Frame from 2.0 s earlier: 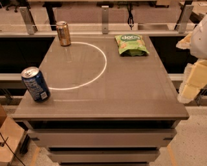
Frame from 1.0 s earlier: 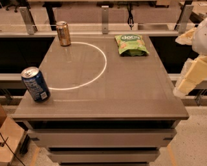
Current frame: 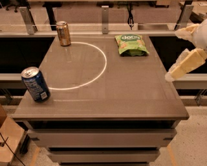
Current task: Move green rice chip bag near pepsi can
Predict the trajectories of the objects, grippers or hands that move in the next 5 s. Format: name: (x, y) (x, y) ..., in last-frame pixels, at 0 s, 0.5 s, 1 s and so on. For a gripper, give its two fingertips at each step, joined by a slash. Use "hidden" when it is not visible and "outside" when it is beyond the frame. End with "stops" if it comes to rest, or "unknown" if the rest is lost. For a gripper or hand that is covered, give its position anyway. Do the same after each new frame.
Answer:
robot gripper: (168, 78)/(176, 33) (158, 71)/(169, 30) (147, 62)/(162, 28) (139, 54)/(157, 28) (135, 50)/(155, 28) (133, 50)/(153, 29) (130, 50)/(151, 31) (128, 51)/(150, 33) (125, 53)/(148, 36) (125, 53)/(143, 38) (125, 51)/(139, 39)

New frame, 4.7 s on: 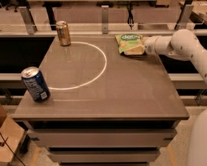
green rice chip bag: (131, 44) (130, 42) (130, 40) (124, 35) (121, 34) (118, 35) (115, 36) (103, 45) (98, 50) (87, 57) (74, 67)
robot gripper: (125, 53)/(142, 39) (126, 50)/(138, 40) (126, 47)/(135, 40) (123, 39)/(129, 32) (120, 36)/(125, 28) (117, 34)/(122, 27) (114, 33)/(118, 26) (103, 42)/(106, 34) (98, 47)/(101, 38) (88, 53)/(90, 44) (77, 64)/(78, 54)

